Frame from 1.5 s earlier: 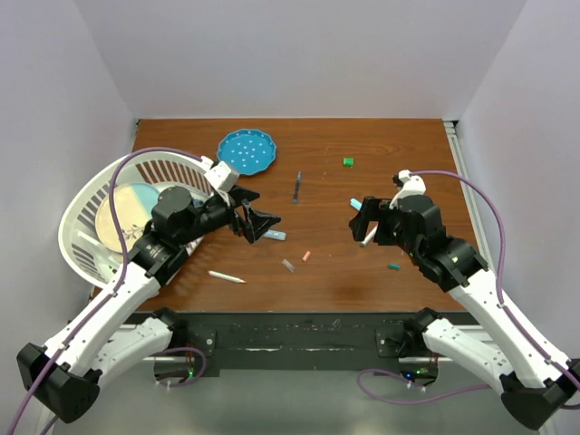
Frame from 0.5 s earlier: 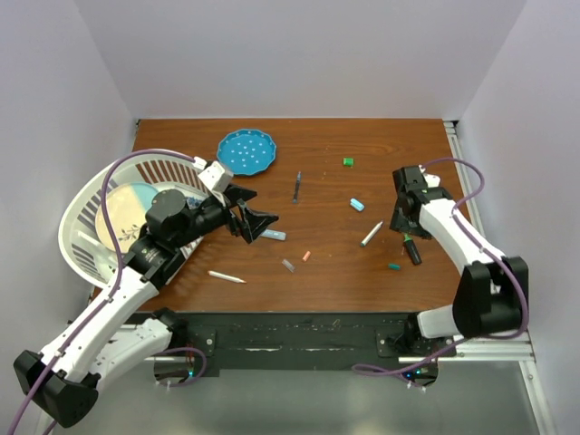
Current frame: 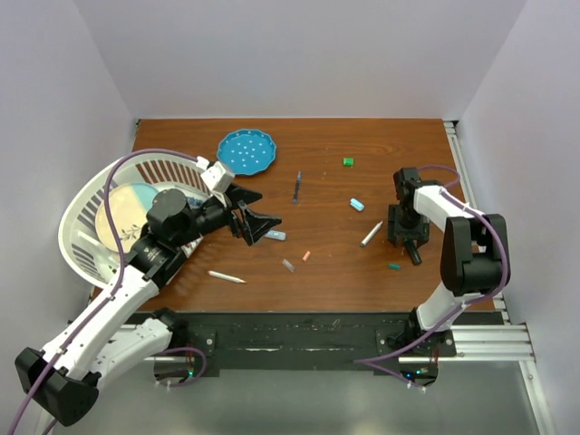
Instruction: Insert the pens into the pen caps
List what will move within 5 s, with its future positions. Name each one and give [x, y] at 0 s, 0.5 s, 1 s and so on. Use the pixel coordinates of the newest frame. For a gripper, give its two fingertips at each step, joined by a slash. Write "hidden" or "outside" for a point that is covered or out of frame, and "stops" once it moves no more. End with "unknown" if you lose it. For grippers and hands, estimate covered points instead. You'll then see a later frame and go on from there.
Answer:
black highlighter with green tip: [411, 249] [407, 242] [402, 235] [378, 220] [358, 218] [339, 215] [314, 212] [282, 205] [272, 207] stops
robot's left gripper: [262, 196]/[280, 218] [264, 197]/[282, 218] [263, 196]/[282, 213] [310, 233]/[326, 247] [332, 217]/[349, 231] [342, 221]/[344, 223] [319, 222]/[321, 224] [278, 211]/[280, 213] stops
robot's right gripper: [397, 245]/[417, 246] [400, 244]/[409, 244] [398, 234]/[407, 235] [355, 212]/[363, 214] [342, 206]/[348, 210] [340, 208]/[346, 212] [331, 175]/[352, 177] [339, 147]/[359, 148] [337, 155]/[354, 149] [334, 161]/[350, 156] [333, 168]/[347, 163]

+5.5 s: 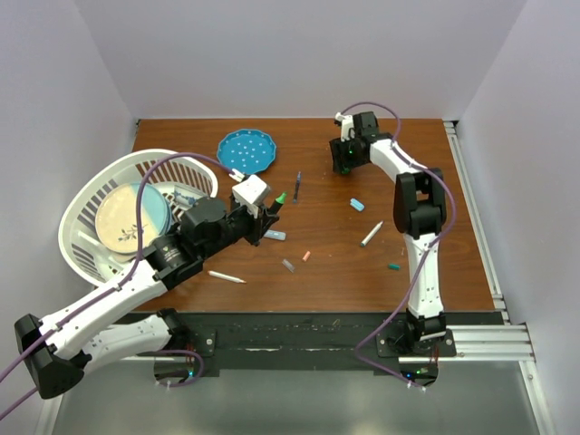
black highlighter with green tip: [274, 208] [274, 208] [275, 208] [279, 210] [289, 228] [292, 228] [292, 226] [294, 225] hidden [290, 227] [293, 246]
green highlighter cap: [345, 169] [343, 171] [341, 178] [335, 195] [312, 187] [298, 198] [299, 199] [297, 201] hidden [295, 208] [299, 229]
robot's left gripper: [275, 213]/[277, 215] [275, 212]/[277, 214] [274, 212]/[277, 214] [280, 217]/[283, 219] [294, 231]/[296, 233] [296, 232]/[298, 233] [295, 230]/[297, 231] [298, 229]/[300, 231] [299, 231]/[301, 232] [296, 228]/[298, 229] [297, 258]/[298, 260]
robot's right gripper: [334, 169]/[348, 165] [336, 172]/[345, 168] [338, 172]/[344, 169] [331, 197]/[338, 196] [308, 189]/[315, 190] [298, 198]/[305, 199] [299, 198]/[306, 199] [296, 204]/[304, 205] [296, 210]/[304, 211] [282, 217]/[306, 215] [286, 236]/[308, 218]

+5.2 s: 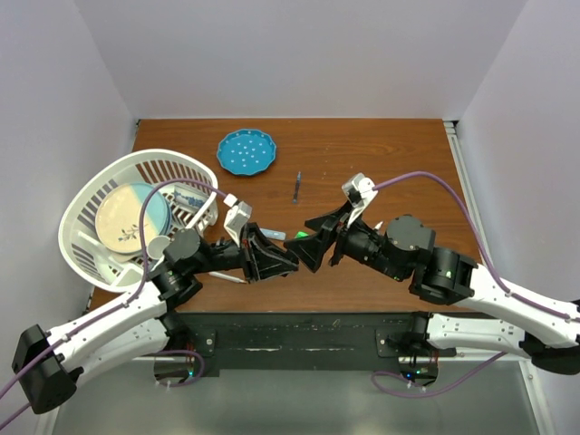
black highlighter with green tip: [294, 255] [294, 258] [294, 261] [294, 262] [294, 263] [295, 265] [296, 268] [295, 265] [295, 262] [293, 260] [290, 257]
green highlighter cap: [301, 237] hidden hidden hidden hidden [302, 251] [303, 254] [302, 250] [301, 248] [299, 245] [297, 242]
robot's right gripper: [285, 241]/[304, 222] [275, 244]/[286, 232] [282, 240]/[291, 230] [282, 244]/[292, 235] [285, 241]/[291, 236] [288, 244]/[290, 242] [290, 249]/[292, 248] [288, 247]/[291, 246] [289, 243]/[291, 242] [286, 243]/[289, 242] [283, 239]/[286, 237]

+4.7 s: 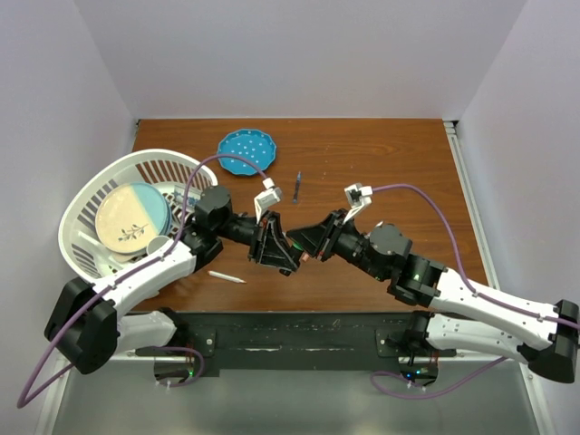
black highlighter with green tip: [292, 258] [289, 256] [279, 256] [312, 243] [323, 238] [326, 238] [328, 238] [328, 238] [328, 238] hidden [328, 238]
green highlighter cap: [298, 244] [295, 241] hidden hidden [323, 222] [324, 224] [324, 226] [324, 226] hidden hidden [324, 226]
robot's left gripper: [300, 262]/[299, 263] [297, 259]/[296, 261] [288, 259]/[286, 261] [283, 222]/[289, 239] [249, 213]/[270, 232] [234, 207]/[260, 222] [227, 205]/[254, 220] [206, 199]/[236, 212] [202, 199]/[232, 210] [214, 213]/[239, 217] [246, 221]/[262, 220]
robot's right gripper: [283, 240]/[286, 239] [281, 239]/[283, 238] [269, 240]/[272, 238] [300, 227]/[303, 226] [320, 227]/[324, 226] [321, 226]/[328, 226] [307, 216]/[319, 212] [268, 234]/[279, 222] [274, 238]/[280, 230] [287, 246]/[292, 242] [265, 244]/[271, 240]

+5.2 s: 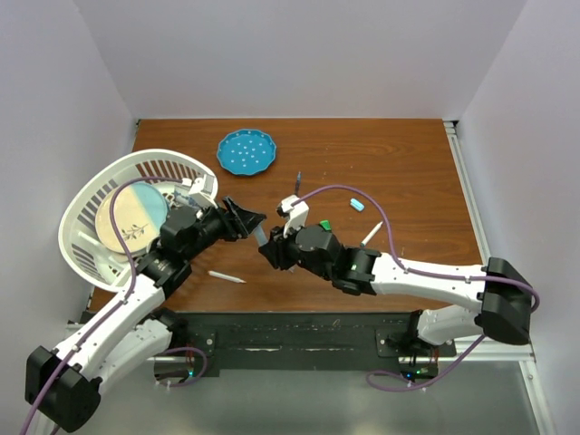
light blue highlighter: [261, 237] [263, 236] [268, 237] [269, 242] [267, 242] [266, 235] [259, 226] [247, 223] [247, 226] stops
robot's left gripper: [252, 216]/[264, 215] [262, 219]/[263, 219] [275, 224]/[276, 225] [276, 227]/[276, 230] [276, 231]/[275, 238] [276, 238]/[276, 240] [266, 217]/[268, 219] [254, 222]/[256, 224] stops
robot's right gripper: [262, 247]/[267, 243] [261, 243]/[267, 239] [264, 256]/[276, 244] [265, 264]/[272, 256] [263, 261]/[264, 259] [260, 258]/[262, 255] [319, 234]/[331, 237] [360, 206]/[367, 218] [363, 201]/[366, 216] [361, 198]/[362, 213] [361, 203]/[361, 217]

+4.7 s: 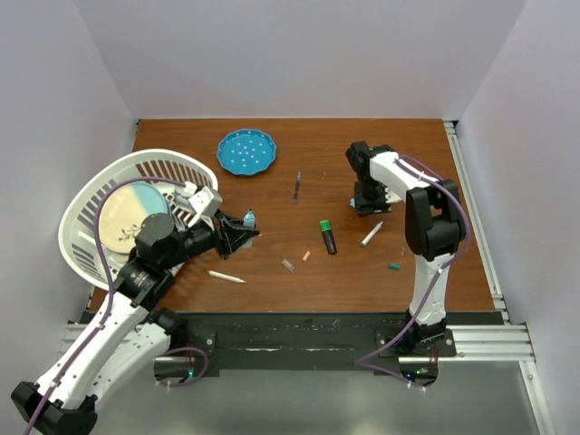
light blue highlighter: [248, 228] [248, 228] [247, 228] [262, 236] [279, 244] [285, 244] [285, 243] [283, 250] [282, 254] [281, 255] [280, 248]
light blue highlighter cap: [357, 205] [355, 208] [358, 214] [351, 214] [324, 216] [296, 211] [288, 215] [286, 225] [285, 231] [285, 233] [284, 227]
robot's left gripper: [256, 226]/[258, 228] [256, 226]/[258, 228] [255, 225]/[257, 228] [262, 229]/[264, 232] [289, 247]/[291, 249] [292, 244]/[294, 245] [291, 242]/[293, 243] [291, 248]/[292, 249] [288, 255]/[290, 257] [287, 256]/[289, 257] [287, 241]/[289, 243]
robot's right gripper: [363, 200]/[363, 215] [358, 204]/[358, 215] [363, 214]/[364, 218] [370, 222]/[374, 225] [322, 211]/[327, 212] [292, 211]/[297, 211] [285, 217]/[290, 217] [283, 227]/[289, 227] [282, 235]/[289, 235] [281, 240]/[287, 240] [279, 240]/[298, 238]

